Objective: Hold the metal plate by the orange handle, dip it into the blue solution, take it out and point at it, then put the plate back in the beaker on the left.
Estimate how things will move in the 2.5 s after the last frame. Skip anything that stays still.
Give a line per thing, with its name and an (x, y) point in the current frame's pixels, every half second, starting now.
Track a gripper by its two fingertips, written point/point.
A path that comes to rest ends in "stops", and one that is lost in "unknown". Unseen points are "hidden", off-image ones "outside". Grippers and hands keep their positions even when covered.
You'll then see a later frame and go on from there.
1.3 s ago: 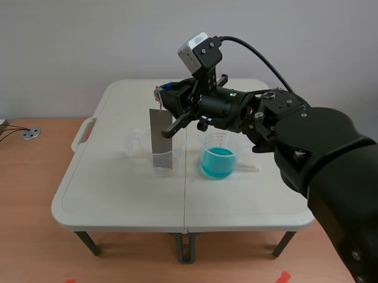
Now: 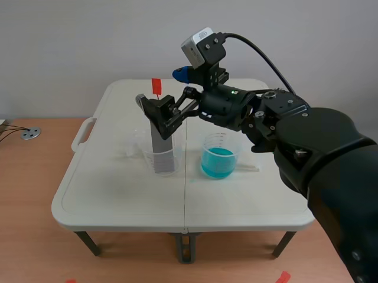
robot's left gripper: outside outside (18, 232)/(70, 253) (45, 154)/(101, 193) (89, 128)/(147, 176) (96, 128)/(152, 175)
robot's right gripper: (144, 95)/(178, 74) (173, 95)/(209, 74) (210, 93)/(244, 74) (230, 105)/(271, 82) (242, 147)/(289, 118) (249, 182)/(300, 150)

